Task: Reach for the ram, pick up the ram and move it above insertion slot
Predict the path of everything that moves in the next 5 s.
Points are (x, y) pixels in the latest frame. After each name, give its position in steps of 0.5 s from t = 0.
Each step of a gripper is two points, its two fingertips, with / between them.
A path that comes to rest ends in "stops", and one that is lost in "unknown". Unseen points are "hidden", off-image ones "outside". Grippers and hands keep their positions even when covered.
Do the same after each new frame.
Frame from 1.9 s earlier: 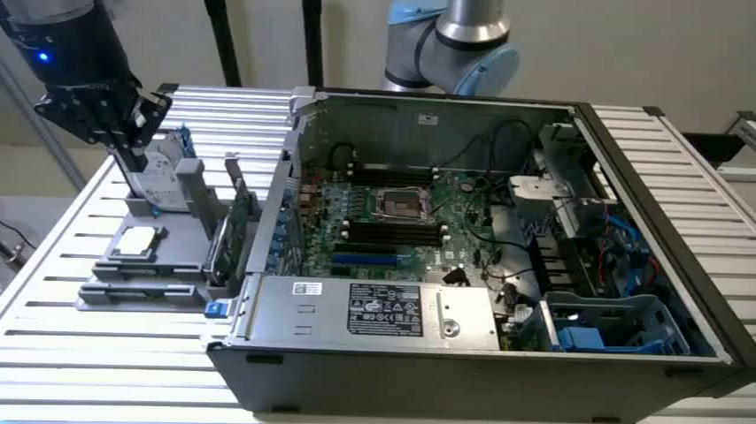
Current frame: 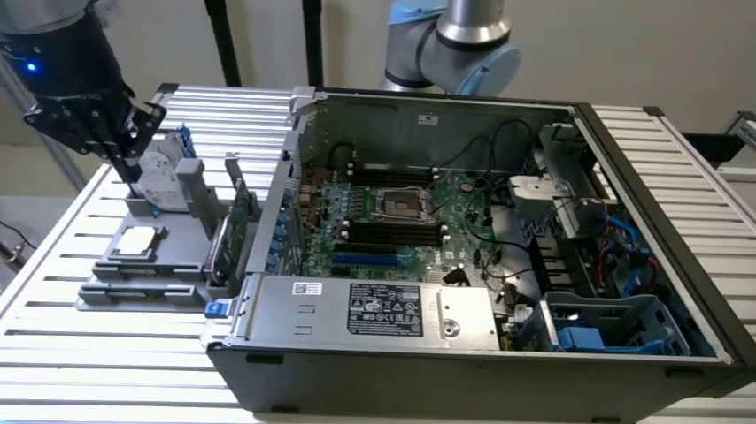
gripper: (136, 177)/(136, 177) (129, 190)/(129, 190) (121, 200)/(121, 200) (114, 210)/(113, 210) (108, 219)/(108, 219) stops

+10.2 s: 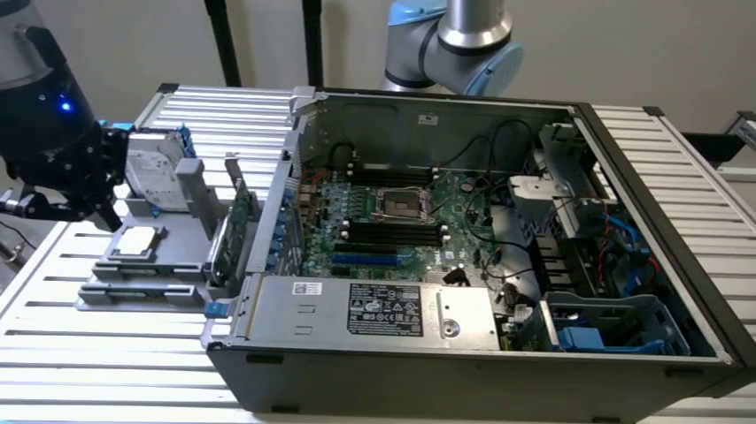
gripper: (112, 230)/(112, 230) (113, 230)/(112, 231) (113, 231)/(113, 232) (113, 231)/(113, 232) (117, 227)/(110, 237) (122, 226)/(110, 245) (124, 232)/(113, 251) (127, 238)/(116, 257) (130, 244)/(119, 263) (132, 250)/(121, 269) (134, 256)/(124, 275)

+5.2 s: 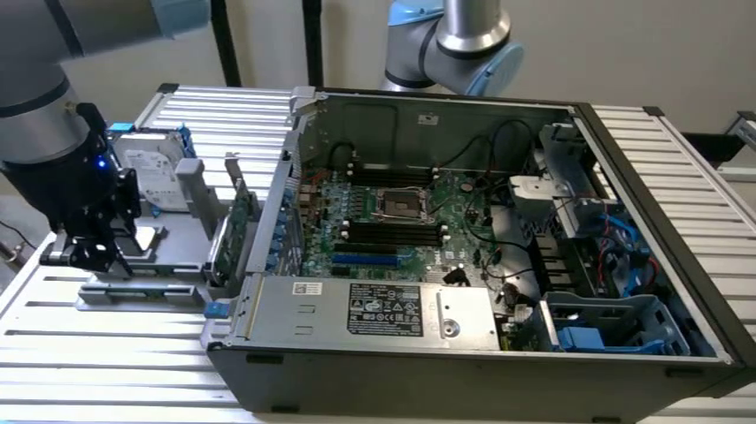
gripper: (135, 258)/(125, 277) (137, 264)/(127, 283) (139, 269)/(129, 288) (141, 274)/(132, 293) (143, 279)/(134, 298) (146, 283)/(137, 302) (147, 285)/(139, 303) stops

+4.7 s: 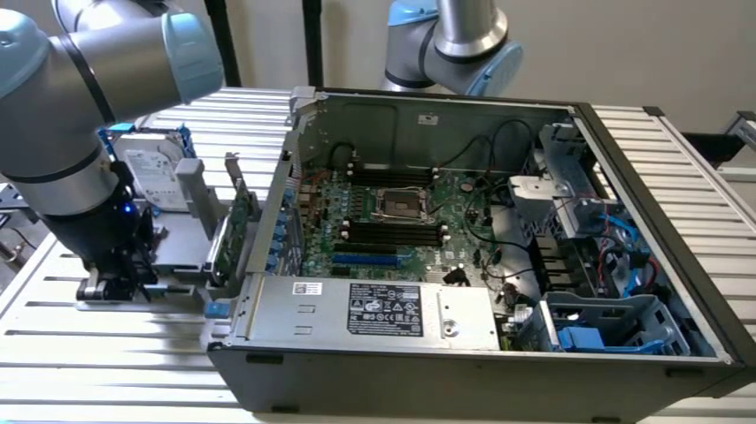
green RAM stick: (139, 293) (139, 293) (139, 293) (139, 293) (138, 292) (137, 290) (136, 288) (133, 285) (127, 277) (121, 268) (117, 258)
gripper: (150, 287)/(143, 305) (148, 292)/(145, 300) (147, 295)/(146, 297) (146, 295)/(146, 297) (146, 295)/(146, 297) (146, 295)/(146, 297) (145, 293)/(144, 295) (142, 289)/(142, 291) (138, 282)/(137, 284) (131, 272)/(130, 274) (126, 260)/(125, 262)

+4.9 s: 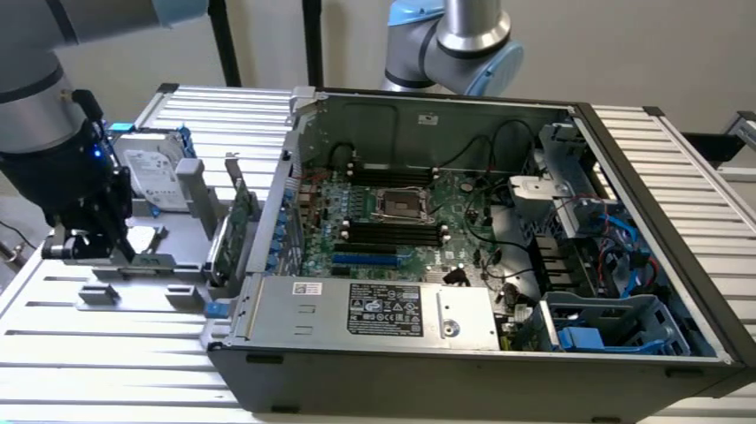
green RAM stick: (117, 260) (116, 249) (116, 236) (117, 222) (120, 208) (128, 197) (140, 190) (158, 185) (179, 182) (200, 178) (217, 175)
gripper: (127, 263)/(126, 265) (125, 250)/(123, 253) (127, 237)/(126, 240) (131, 223)/(130, 225) (135, 208)/(134, 211) (143, 197)/(141, 200) (156, 189)/(155, 192) (173, 183)/(172, 185) (194, 178)/(193, 180) (215, 175)/(214, 177) (238, 174)/(238, 176)

